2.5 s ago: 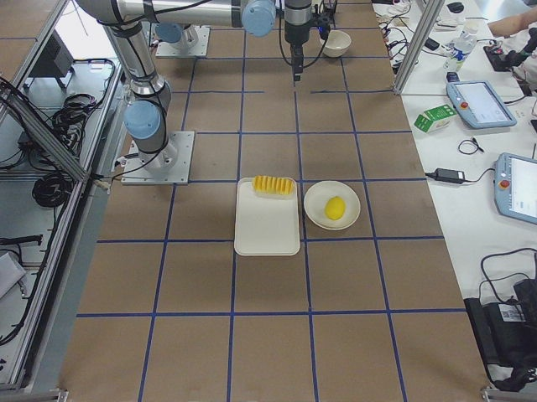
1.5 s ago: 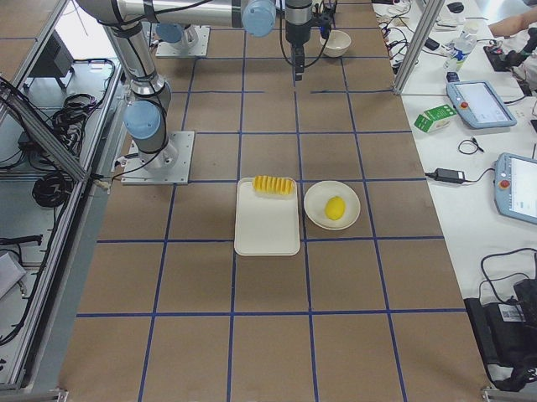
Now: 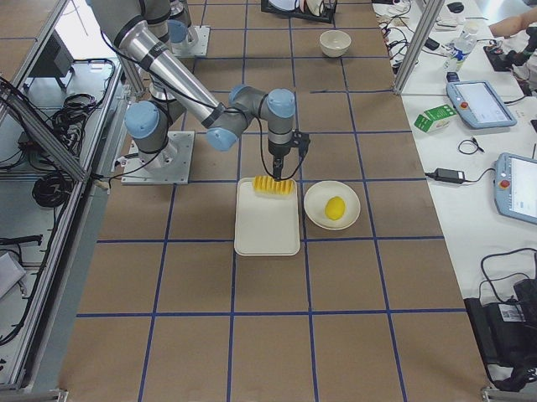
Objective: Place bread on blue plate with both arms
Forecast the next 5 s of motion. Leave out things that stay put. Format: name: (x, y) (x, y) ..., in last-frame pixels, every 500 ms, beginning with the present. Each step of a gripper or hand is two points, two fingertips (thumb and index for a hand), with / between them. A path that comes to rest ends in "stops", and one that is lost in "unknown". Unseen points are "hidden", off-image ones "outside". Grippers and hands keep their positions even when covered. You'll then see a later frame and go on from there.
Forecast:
yellow ridged bread: (274, 185) (274, 185) (274, 185) (274, 185) (276, 183) (280, 179) (284, 176) (295, 154) (298, 144) (299, 135) (303, 127)
robot's right gripper: (280, 161)/(278, 180) (278, 169)/(276, 188) (276, 173)/(274, 192) (275, 175)/(274, 193) (276, 178)/(275, 192) (279, 183)/(279, 186) (288, 175)/(287, 177) (298, 153)/(298, 155) (301, 140)/(301, 142) (303, 132)/(303, 134) (303, 129)/(303, 131)

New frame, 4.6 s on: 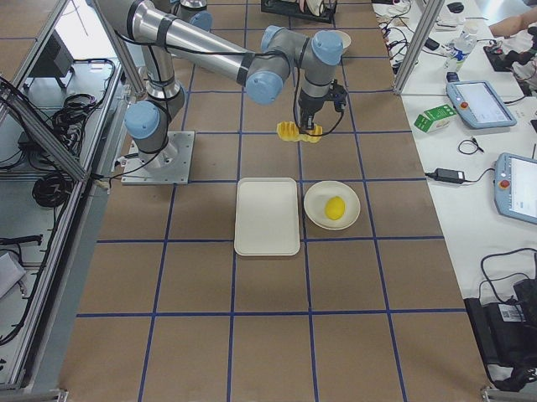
yellow ridged bread: (300, 132) (304, 124) (308, 116) (311, 109) (310, 105) (308, 97) (307, 83) (302, 83) stops
blue plate: hidden hidden hidden (299, 59) (299, 78) (300, 90) stops
human hand: (494, 34)/(489, 28) (494, 34)/(489, 28) (494, 34)/(489, 28) (494, 34)/(489, 28) (494, 34)/(489, 28) (494, 34)/(489, 28) (494, 34)/(489, 28) (494, 34)/(489, 28) (498, 36)/(492, 32) (503, 39)/(496, 39) (524, 22)/(518, 21)
robot's left gripper: outside outside (298, 2)/(298, 2) (302, 51)/(302, 51) (295, 69)/(296, 70) (296, 47)/(298, 55) (293, 10)/(296, 21) outside/(298, 3) outside stops
robot's right gripper: (302, 131)/(303, 133) (303, 127)/(304, 129) (312, 119)/(313, 121) (314, 108)/(315, 110) (314, 105)/(314, 107) (311, 93)/(312, 95) (309, 76)/(309, 77) (304, 80)/(304, 81) (303, 77)/(303, 88) (319, 71)/(321, 88) (312, 60)/(314, 78)

